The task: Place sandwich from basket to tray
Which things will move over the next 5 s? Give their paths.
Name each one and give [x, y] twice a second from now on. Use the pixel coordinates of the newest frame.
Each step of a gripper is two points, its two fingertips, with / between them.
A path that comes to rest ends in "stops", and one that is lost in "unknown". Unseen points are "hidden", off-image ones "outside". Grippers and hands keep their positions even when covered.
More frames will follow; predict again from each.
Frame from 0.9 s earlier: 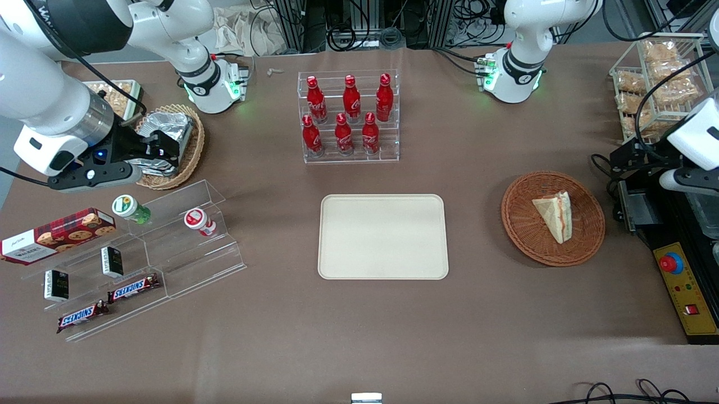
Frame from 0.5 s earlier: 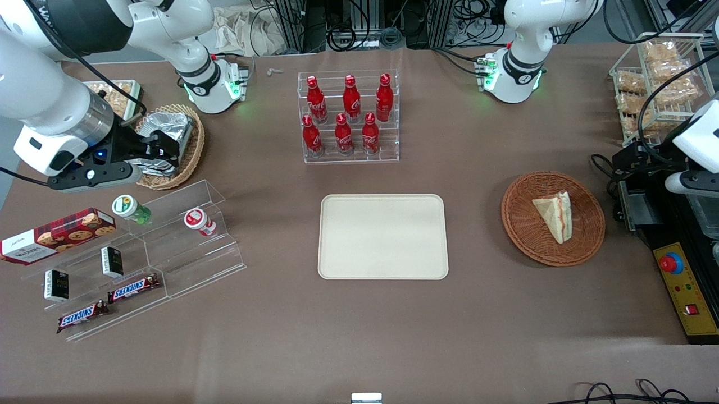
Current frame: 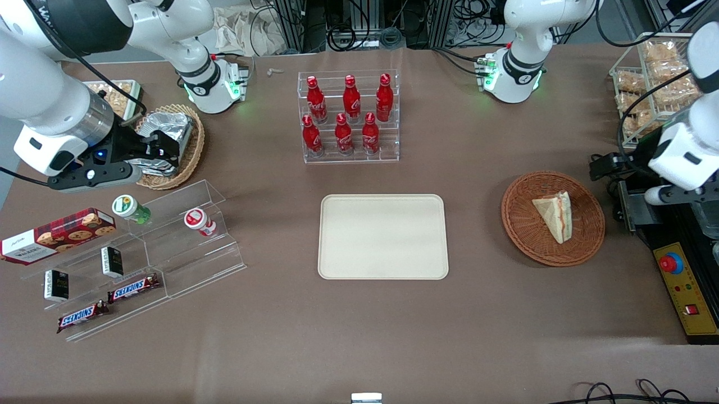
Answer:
wrapped triangular sandwich: [555, 214] [555, 214] [555, 214] [555, 214] [555, 214] [556, 218] [582, 188] [609, 158] [524, 174] [456, 209] [439, 226]
gripper: [592, 177]/[634, 173] [557, 197]/[588, 184] [550, 208]/[579, 195] [547, 216]/[572, 202] [548, 219]/[569, 206] [553, 221]/[561, 214] [599, 190]/[606, 186] [618, 155]/[628, 152] [517, 159]/[526, 159] [448, 200]/[455, 201] [436, 231]/[443, 231]

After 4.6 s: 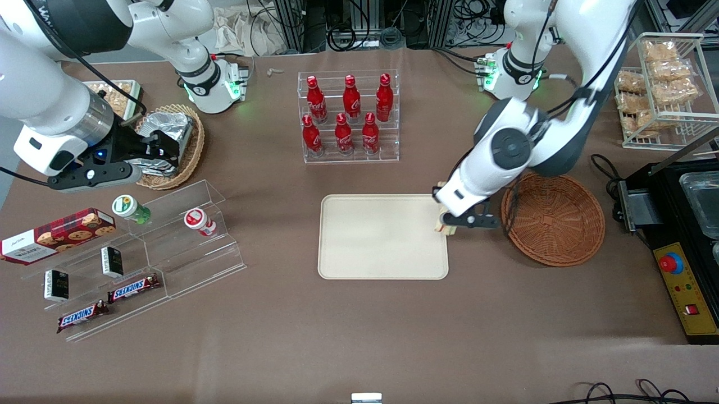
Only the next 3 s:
wrapped triangular sandwich: [447, 214] [438, 228] [428, 242] stops
gripper: [445, 205]/[452, 205] [435, 233]/[441, 233] [426, 237]/[434, 237] [415, 236]/[443, 236] [416, 244]/[446, 242] [430, 252]/[462, 245] [467, 226]/[504, 218]

